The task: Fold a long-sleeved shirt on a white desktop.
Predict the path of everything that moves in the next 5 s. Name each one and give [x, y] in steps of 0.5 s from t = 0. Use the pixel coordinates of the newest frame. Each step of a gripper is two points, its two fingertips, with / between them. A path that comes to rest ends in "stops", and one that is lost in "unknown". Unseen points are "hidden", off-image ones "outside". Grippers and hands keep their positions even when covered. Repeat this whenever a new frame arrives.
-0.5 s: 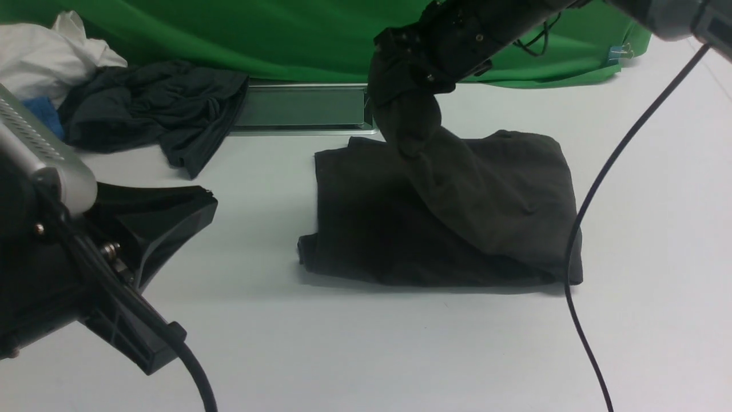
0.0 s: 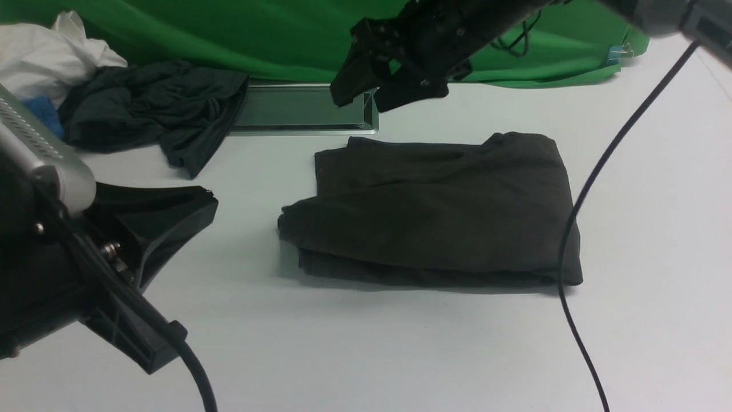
robot's left gripper: [201, 204]/[202, 206] [266, 156]/[267, 157] [306, 222]/[308, 223] [282, 207]/[283, 208] [92, 97]/[95, 99] [42, 269]/[45, 270] [92, 316]/[94, 317] stops
robot's right gripper: [337, 92]/[374, 100] [562, 84]/[564, 83] [544, 170]/[545, 170] [530, 149]/[531, 149] [662, 59]/[664, 59] outside outside outside outside outside outside

